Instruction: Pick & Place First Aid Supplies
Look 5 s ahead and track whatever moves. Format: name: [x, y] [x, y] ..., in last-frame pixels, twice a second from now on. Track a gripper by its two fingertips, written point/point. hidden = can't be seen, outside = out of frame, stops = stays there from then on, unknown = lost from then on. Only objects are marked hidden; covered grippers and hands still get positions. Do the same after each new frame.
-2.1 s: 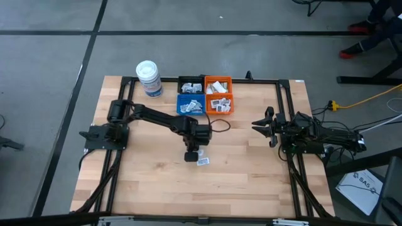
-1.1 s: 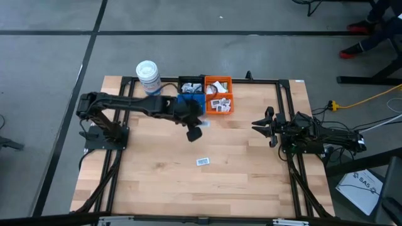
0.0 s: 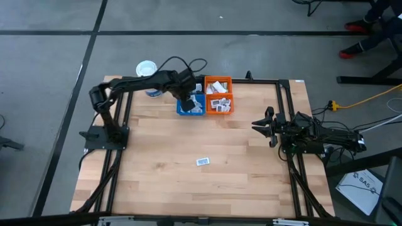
robot's left gripper: [188, 99]/[188, 99] [190, 101]/[191, 102] [190, 101]/[192, 107] [190, 103]/[192, 108] [191, 109]/[190, 115] [190, 103]/[190, 108] [192, 90]/[193, 96] [195, 96]/[196, 102] [205, 111]/[204, 118] [203, 117]/[202, 124] [193, 104]/[193, 111]

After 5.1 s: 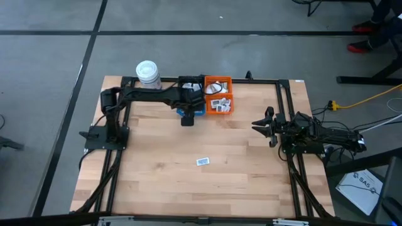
robot's left gripper: [193, 106]/[192, 113] [191, 115]/[190, 121] [191, 108]/[190, 115] [187, 101]/[188, 107] [180, 99]/[181, 105] [187, 93]/[187, 100] [195, 96]/[195, 102] [206, 117]/[204, 123] [205, 154]/[203, 161] [206, 162]/[205, 169] [204, 160]/[204, 166]

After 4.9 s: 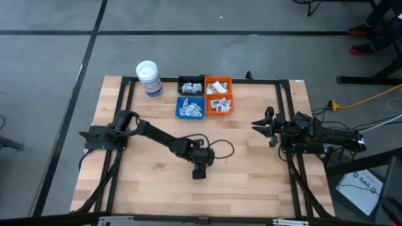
robot's left gripper: [205, 159]/[205, 166] [204, 163]/[204, 164] [209, 151]/[209, 151] [206, 114]/[206, 114] [195, 101]/[195, 102] [192, 97]/[195, 105] [194, 99]/[196, 107] [178, 103]/[182, 111] [173, 110]/[175, 118] [169, 119]/[169, 128] [161, 119]/[162, 128]

